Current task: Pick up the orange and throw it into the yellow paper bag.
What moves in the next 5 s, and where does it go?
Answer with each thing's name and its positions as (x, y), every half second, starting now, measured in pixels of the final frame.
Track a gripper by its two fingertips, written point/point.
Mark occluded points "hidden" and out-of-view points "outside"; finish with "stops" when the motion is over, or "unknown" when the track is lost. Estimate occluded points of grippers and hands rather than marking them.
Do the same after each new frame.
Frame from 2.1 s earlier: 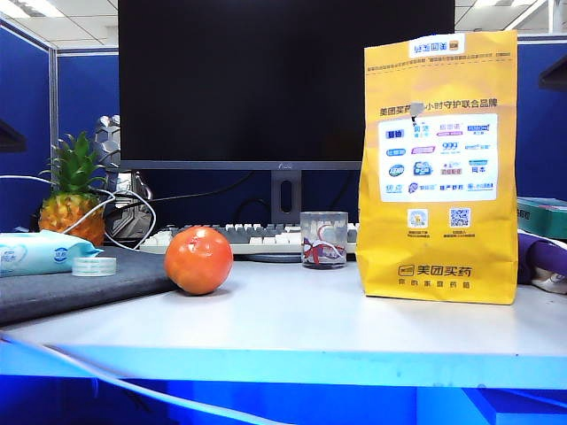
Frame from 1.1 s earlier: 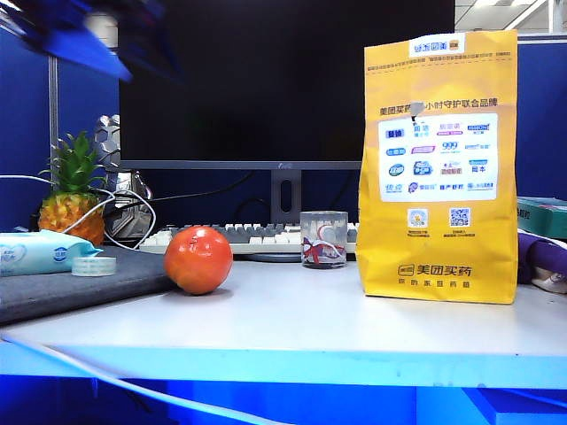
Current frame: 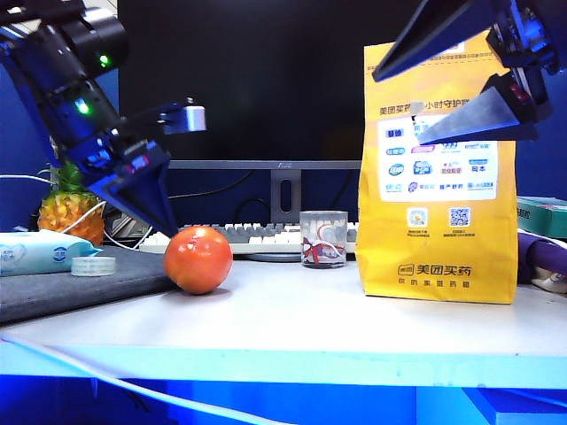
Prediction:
orange fruit: (198, 259) (202, 259) (225, 259) (257, 251) (269, 246) (251, 244) (231, 243) (214, 241) (199, 241) stops
robot's left gripper: (150, 224)/(172, 235) (173, 227)/(194, 240) (188, 253)/(208, 260) (203, 243)/(222, 247) (230, 193)/(260, 200) (252, 181)/(284, 187) (233, 226)/(268, 237) (217, 217)/(253, 232) (205, 220)/(241, 237) (189, 214)/(224, 237) (185, 210)/(220, 234)
robot's right gripper: (375, 77)/(417, 139) (373, 72)/(413, 136) (371, 66)/(411, 130) (373, 72)/(414, 133) (375, 78)/(418, 135) (376, 81)/(420, 137) (377, 83)/(420, 138) (376, 80)/(418, 135) (376, 79)/(418, 134) (371, 104)/(414, 156) (366, 91)/(408, 142)

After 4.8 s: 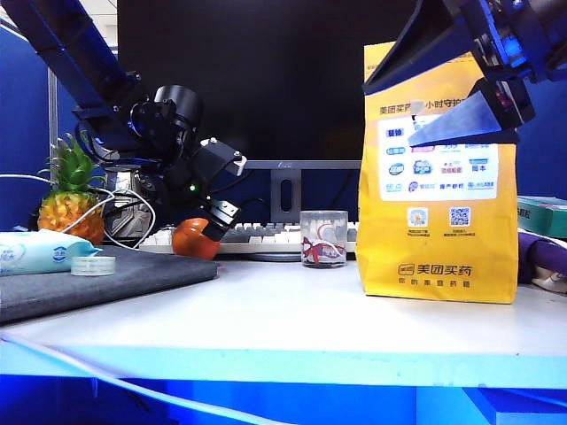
orange fruit: (196, 241) (200, 241) (200, 241) (187, 241) (177, 241) (171, 240) (171, 238) (182, 213) hidden hidden (412, 3)
robot's left gripper: (186, 210)/(221, 233) (184, 231)/(209, 249) (179, 230)/(213, 254) (188, 206)/(223, 228) (181, 216)/(214, 241) (161, 218)/(193, 245) (161, 222)/(180, 238) (188, 126)/(210, 133) outside outside outside
robot's right gripper: (366, 91)/(408, 142) (366, 91)/(408, 142) (366, 91)/(408, 142) (363, 85)/(404, 134) (362, 90)/(403, 139) (362, 89)/(403, 137) (361, 88)/(402, 136) (353, 48)/(392, 96) outside outside outside

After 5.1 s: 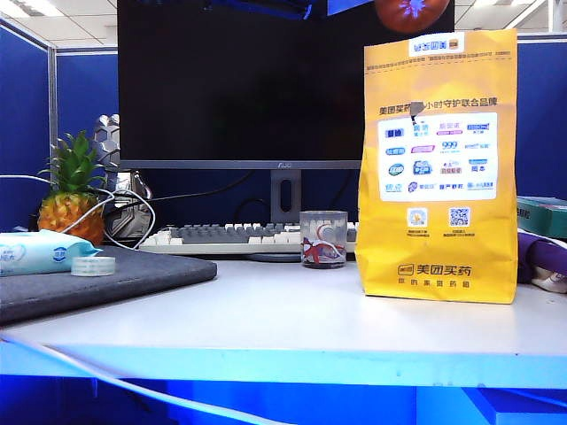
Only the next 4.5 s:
orange fruit: (412, 3) (413, 1) (423, 37) hidden hidden hidden hidden hidden hidden hidden
robot's right gripper: outside outside outside outside outside outside outside (551, 87)/outside outside outside

